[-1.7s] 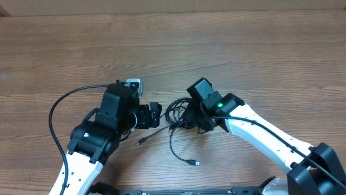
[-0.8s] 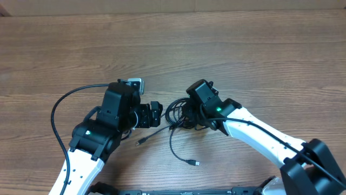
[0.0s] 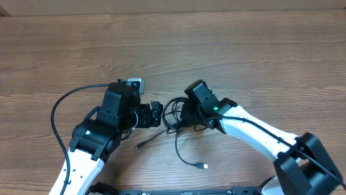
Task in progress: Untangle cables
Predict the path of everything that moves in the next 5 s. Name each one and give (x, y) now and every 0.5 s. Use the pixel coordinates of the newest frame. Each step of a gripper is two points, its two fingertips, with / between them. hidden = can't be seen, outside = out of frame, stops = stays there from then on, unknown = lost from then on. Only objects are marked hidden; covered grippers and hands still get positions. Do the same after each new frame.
black cable bundle: (177, 121) (178, 119) (170, 122) (165, 119) (171, 120) (191, 112) (168, 125) (180, 132) (171, 133) (167, 131) (165, 132)
robot's left gripper: (137, 107)/(161, 107) (141, 109)/(166, 110) (148, 113)/(166, 109) (156, 113)/(156, 113) (156, 116)/(156, 116) (157, 116)/(157, 116) (158, 115)/(158, 115) (172, 128)/(172, 128) (166, 126)/(166, 126) (160, 127)/(160, 127) (158, 126)/(158, 126)
robot's right gripper: (186, 114)/(186, 114) (187, 108)/(187, 108) (176, 114)/(176, 114) (170, 111)/(170, 111) (190, 110)/(190, 110) (231, 104)/(234, 104) (250, 95)/(274, 102) (215, 116)/(239, 114) (188, 132)/(204, 126) (181, 131)/(195, 122) (170, 126)/(183, 116)

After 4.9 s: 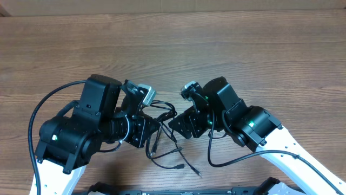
black cable bundle: (164, 132) (165, 133) (169, 132) (177, 129) (201, 120) (239, 111) (250, 111) (262, 111) (262, 110) (255, 111) (240, 113)
robot's left gripper: (159, 126)/(159, 126) (162, 128)/(162, 128) (166, 132)/(166, 132) (159, 132)/(159, 132) (153, 131)/(153, 131) (146, 132)/(146, 132) (129, 128)/(136, 130) (127, 122)/(138, 125) (127, 120)/(138, 123) (127, 121)/(136, 123) (121, 117)/(138, 120)
robot's right gripper: (172, 125)/(185, 115) (170, 126)/(183, 115) (182, 112)/(187, 110) (197, 109)/(197, 109) (239, 96)/(239, 96) (285, 97)/(285, 97) (273, 91)/(281, 95) (270, 98)/(282, 109) (271, 99)/(279, 108) (267, 96)/(267, 96) (242, 78)/(242, 78)

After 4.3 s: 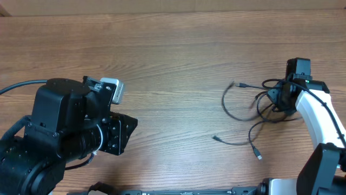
black cable bundle: (262, 110) (246, 112) (230, 114) (216, 116) (209, 121) (203, 121) (201, 121) (189, 127) (189, 122) (186, 120) (181, 120)
robot's left gripper: (127, 121)/(137, 123) (125, 120)/(134, 122) (123, 111)/(144, 115) (144, 104)/(164, 107) (146, 102)/(168, 106) (150, 103)/(170, 106) (161, 98)/(177, 111) (177, 103)/(177, 103) (179, 98)/(179, 98) (184, 87)/(184, 87) (173, 99)/(174, 99)
robot's right gripper: (277, 101)/(277, 101) (251, 86)/(251, 86) (232, 90)/(232, 90) (213, 107)/(213, 106) (198, 120)/(198, 120) (195, 119)/(195, 119) (194, 120)/(194, 120) (184, 127)/(184, 127) (193, 136)/(194, 136) (192, 137)/(192, 137) (186, 118)/(203, 108)

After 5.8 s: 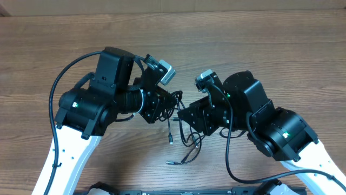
black cable bundle: (180, 121) (174, 123) (167, 145) (172, 154) (170, 157) (165, 139) (164, 137) (166, 136) (175, 121) (187, 111) (189, 108)
robot's left gripper: (175, 100)/(175, 100) (167, 112)/(167, 112) (163, 129)/(163, 129) (169, 147)/(169, 148) (166, 139)/(166, 139) (156, 119)/(156, 120) (162, 127)/(163, 128) (162, 129)/(162, 131) (161, 130)/(161, 132) (159, 135)/(160, 138) (155, 128)/(157, 139)
robot's right gripper: (181, 114)/(190, 108) (188, 106)/(206, 95) (210, 88)/(236, 83) (181, 123)/(194, 101) (181, 134)/(188, 111) (177, 141)/(179, 115) (171, 132)/(173, 113) (170, 113)/(170, 113) (185, 83)/(185, 83) (234, 72)/(234, 72) (213, 79)/(234, 81)

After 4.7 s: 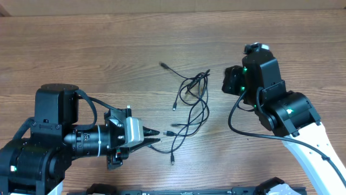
black cable bundle: (191, 107) (188, 109) (188, 109) (188, 109) (188, 109) (188, 109) (188, 109) (189, 109) (185, 111) (181, 109) (181, 107)
robot's left gripper: (159, 135)/(160, 139) (150, 119)/(153, 129) (163, 91)/(167, 97) (185, 89)/(189, 93) (183, 85)/(188, 90) (186, 88)/(190, 92) (188, 85)/(190, 88) (188, 90)/(188, 90) (183, 82)/(183, 82) (182, 79)/(182, 80) (183, 76)/(183, 76)
robot's right gripper: (226, 73)/(230, 74) (213, 80)/(234, 81) (214, 82)/(234, 84) (229, 85)/(248, 90) (223, 89)/(242, 93) (223, 91)/(241, 95) (219, 93)/(237, 96) (219, 93)/(236, 96) (209, 99)/(234, 103) (194, 98)/(216, 101) (194, 99)/(198, 100)

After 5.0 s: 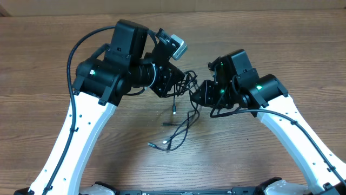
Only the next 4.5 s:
black cable bundle: (181, 107) (196, 116) (190, 119) (182, 148) (172, 157) (167, 161) (167, 162) (173, 150) (191, 122) (208, 101)
robot's left gripper: (183, 76)/(183, 76) (182, 74)/(182, 75) (164, 75)/(170, 78) (157, 79)/(165, 83) (166, 87)/(173, 91) (158, 93)/(163, 95) (157, 91)/(163, 93) (157, 91)/(163, 93) (158, 88)/(164, 91) (158, 87)/(165, 90)
robot's right gripper: (194, 99)/(198, 100) (208, 98)/(208, 98) (195, 108)/(195, 108) (198, 130)/(198, 129) (197, 132)/(204, 118) (199, 127)/(215, 117) (183, 148)/(197, 139) (182, 132)/(182, 132) (208, 52)/(208, 52) (216, 32)/(235, 35)

